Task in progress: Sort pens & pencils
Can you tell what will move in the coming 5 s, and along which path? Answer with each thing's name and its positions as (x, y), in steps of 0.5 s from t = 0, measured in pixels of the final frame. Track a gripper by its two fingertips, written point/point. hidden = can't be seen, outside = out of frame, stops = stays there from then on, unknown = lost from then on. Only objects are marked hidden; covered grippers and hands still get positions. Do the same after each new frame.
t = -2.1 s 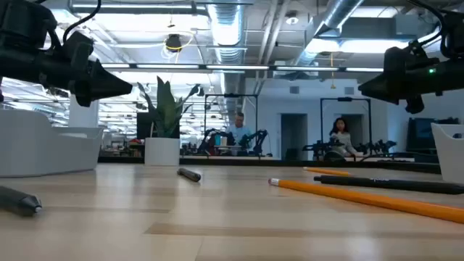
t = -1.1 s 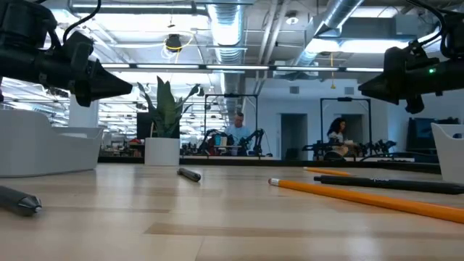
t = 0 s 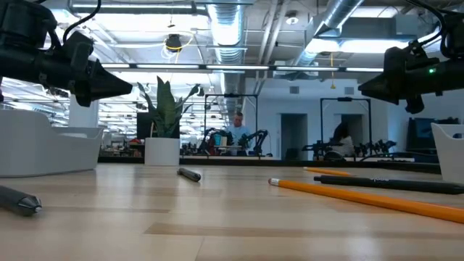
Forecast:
robot's right gripper: (358, 89)/(362, 94) (358, 89)/(362, 94) (358, 89)/(362, 94) (358, 89)/(362, 94) (359, 70)/(362, 76) (362, 49)/(367, 61) (359, 49)/(361, 64) (356, 22)/(358, 36) (357, 24)/(357, 43) (423, 45)/(414, 65) (449, 70)/(433, 81)

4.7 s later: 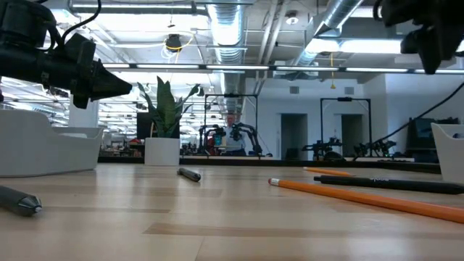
white plastic bin: (452, 152) (452, 152) (452, 153) (451, 153) (448, 153) (447, 153) (446, 154) (443, 152) (437, 148) (431, 144) (431, 142)
robot's right gripper: (450, 59)/(433, 74) (459, 83)/(443, 93) outside/(462, 113) outside outside/(459, 124) outside/(441, 122) outside/(436, 134) outside/(447, 156) (459, 160)/(456, 160) (437, 147)/(435, 147) (432, 143)/(430, 143)

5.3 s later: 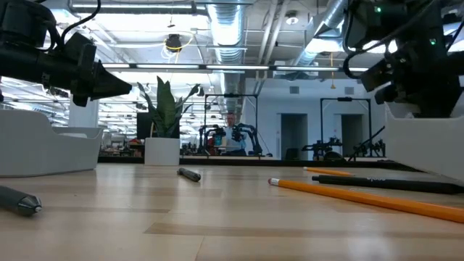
white plastic bin: (431, 141) (407, 81) (346, 98) (304, 129) (291, 147) (286, 149) stops
robot's left gripper: (130, 93)/(131, 91) (130, 93)/(131, 91) (130, 94)/(131, 91) (130, 103)/(132, 101) (129, 114)/(131, 113) (129, 115)/(131, 113) (129, 115)/(131, 113) (129, 115)/(131, 113) (129, 114)/(131, 112) (129, 115)/(132, 112) (127, 117)/(133, 109)
robot's right gripper: (436, 139)/(433, 139) (379, 100)/(378, 100) (320, 97)/(319, 97) (283, 120)/(282, 120) (276, 139)/(275, 139) (273, 139)/(272, 138) (253, 87)/(253, 88) (273, 35)/(274, 37) (315, 10)/(316, 13) (339, 43)/(340, 46) (348, 65)/(349, 69)

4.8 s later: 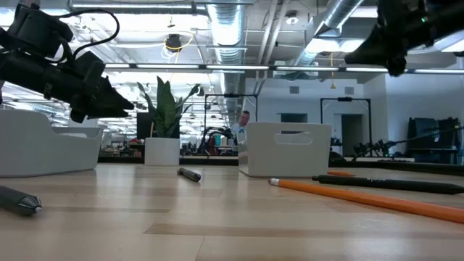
robot's left gripper: (128, 116)/(133, 110) (130, 115)/(134, 104) (141, 69)/(142, 56) (129, 68)/(131, 61) (101, 105)/(96, 104) (94, 124)/(84, 124) (96, 145)/(87, 145) (93, 150)/(90, 150) stops
robot's right gripper: (345, 59)/(346, 62) (349, 78)/(350, 82) stops

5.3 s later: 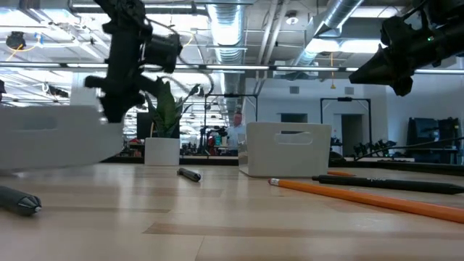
white plastic bin: (57, 137) (103, 140) (148, 142) (176, 143) (194, 143) (200, 145) stops
robot's left gripper: (115, 132)/(115, 132) (158, 111)/(158, 111) (187, 129)/(187, 129) (202, 136)/(202, 136) (218, 136)/(218, 136) (223, 135)/(223, 136) stops

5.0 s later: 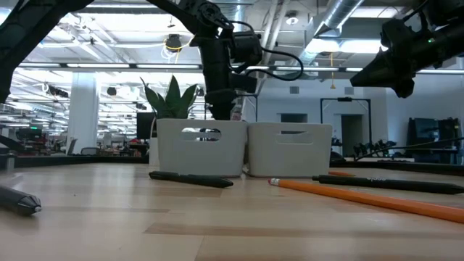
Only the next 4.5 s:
robot's left gripper: (226, 135)/(227, 135) (229, 135)/(229, 135) (225, 131)/(225, 133) (251, 62)/(251, 57) outside outside (178, 15)/(179, 8) (162, 44)/(163, 38) (155, 49)/(155, 43) (155, 46)/(155, 40)
robot's right gripper: (351, 82)/(352, 85) (351, 82)/(352, 85) (351, 82)/(352, 85) (350, 81)/(352, 85) (348, 75)/(349, 79) (348, 74)/(349, 78) (348, 74)/(349, 78) (348, 74)/(349, 78) (349, 70)/(350, 77) (357, 76)/(360, 86)

